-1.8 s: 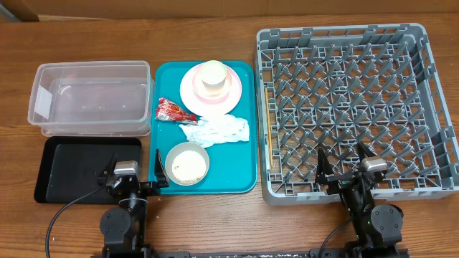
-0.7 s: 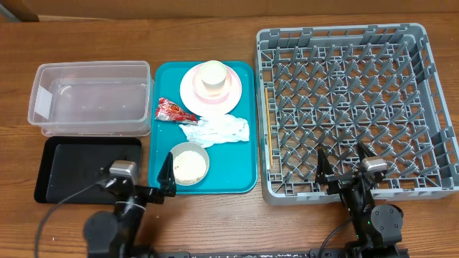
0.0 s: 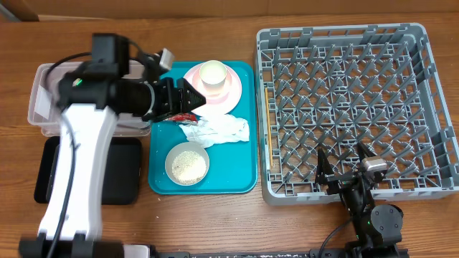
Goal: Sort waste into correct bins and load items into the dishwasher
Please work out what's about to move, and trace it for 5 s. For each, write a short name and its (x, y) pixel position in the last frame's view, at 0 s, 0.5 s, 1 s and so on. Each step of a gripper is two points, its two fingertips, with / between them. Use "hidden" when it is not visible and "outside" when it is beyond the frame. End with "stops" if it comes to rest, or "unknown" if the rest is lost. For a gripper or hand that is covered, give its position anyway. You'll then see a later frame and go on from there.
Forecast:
crumpled white napkin: (215, 130) (215, 130) (215, 130) (217, 132) (198, 86) (120, 96) (108, 106) stops
robot's left gripper: (188, 107)/(205, 100) (213, 121)/(236, 128) (211, 135)/(229, 143) (223, 139)/(223, 139) (188, 90)/(188, 90) (98, 98)/(98, 98) (86, 109)/(114, 97) (138, 101)/(158, 93) (174, 116)/(184, 109) (172, 126)/(180, 116) (171, 123)/(180, 112)

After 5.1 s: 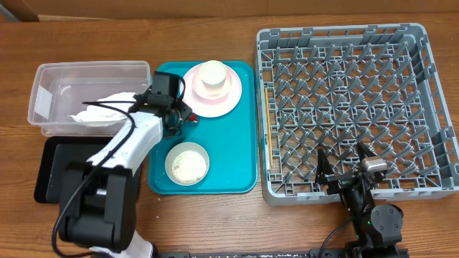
red snack wrapper: (174, 113) (176, 114) (178, 116) (183, 118) (190, 122) (168, 120) (139, 117) (109, 113) (103, 113) stops
robot's left gripper: (174, 122)/(183, 111) (173, 122)/(182, 113) (172, 126)/(180, 118) (178, 126)/(188, 117) (186, 132)/(196, 124) (195, 131)/(195, 131) (150, 95)/(150, 95) (105, 115)/(118, 101) (128, 107)/(145, 93) (192, 161)/(210, 159) (201, 163)/(211, 163)

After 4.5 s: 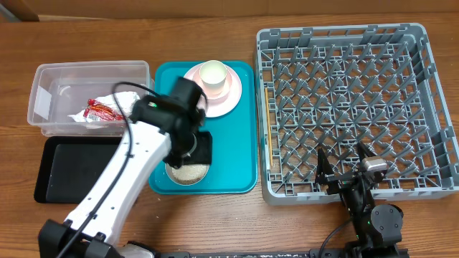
grey bowl: (187, 163) (187, 163) (187, 163) (187, 163) (179, 163) (143, 160) (108, 157) (81, 149) (100, 141) (190, 137) (216, 136)
white rice: (189, 166) (189, 166) (189, 166) (189, 166) hidden hidden (100, 181) (90, 182) stops
robot's left gripper: (192, 161)/(210, 159) (201, 163)/(211, 163) (202, 170)/(210, 170) (203, 172)/(209, 172) (204, 171)/(207, 170) (208, 158)/(208, 158) (122, 139)/(122, 139) (70, 147)/(70, 147) (86, 146)/(86, 146) (223, 137)/(223, 137) (213, 109)/(230, 108)
robot's right gripper: (320, 149)/(357, 143) (320, 149)/(357, 143) (320, 149)/(357, 143) (320, 149)/(357, 143) (320, 149)/(357, 143) (320, 149)/(357, 143) (320, 149)/(357, 143) (320, 149)/(357, 143) (320, 149)/(357, 143) (324, 145)/(362, 138) (318, 126)/(357, 107)

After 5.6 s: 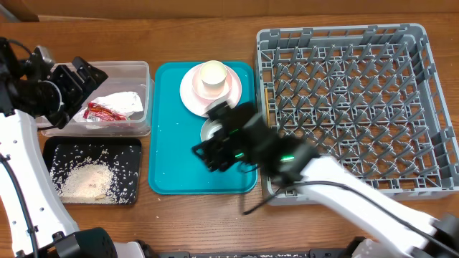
grey bowl: (220, 135) (222, 134) (229, 138) (232, 134) (273, 111) (289, 137) (291, 145) (290, 146) (287, 148) stops
robot's right gripper: (195, 149)/(214, 136) (206, 153)/(217, 146) (212, 151)/(212, 151) (202, 139)/(202, 139) (277, 101)/(277, 101) (302, 127)/(302, 127) (300, 138)/(300, 138) (300, 136)/(300, 136) (296, 137)/(296, 137) (295, 136)/(296, 138) (301, 137)/(303, 139)

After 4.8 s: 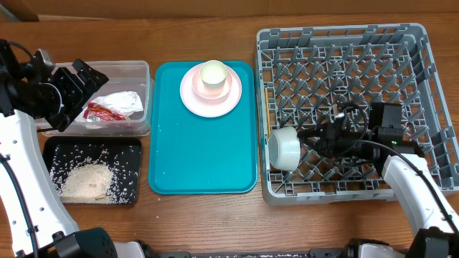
white cup: (213, 76) (213, 76) (213, 76) (213, 76) (213, 76) (213, 76) hidden hidden hidden (225, 66) (268, 84)
robot's right gripper: (298, 135)/(300, 137) (319, 125)/(322, 127) (302, 134)/(302, 134) (292, 147)/(292, 147) (296, 119)/(298, 119) (262, 83)/(266, 83) (201, 60)/(214, 51) (195, 81)/(205, 72) (203, 84)/(205, 82) (211, 75)/(211, 75) (281, 82)/(282, 82)

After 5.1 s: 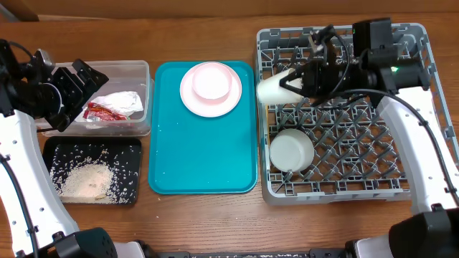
white cup: (279, 88) (265, 105) (276, 103) (286, 101) (289, 104) (289, 107) (290, 110) (294, 113) (299, 116) (303, 119) (303, 119)
robot's right gripper: (280, 84)/(280, 84) (270, 100)/(270, 100) (269, 96)/(269, 96) (288, 96)/(288, 96) (294, 95)/(294, 95) (290, 102)/(290, 102) (297, 107)/(297, 107) (321, 113)/(322, 116) (341, 104)/(344, 109) (304, 119)/(304, 119) (307, 115)/(307, 115)

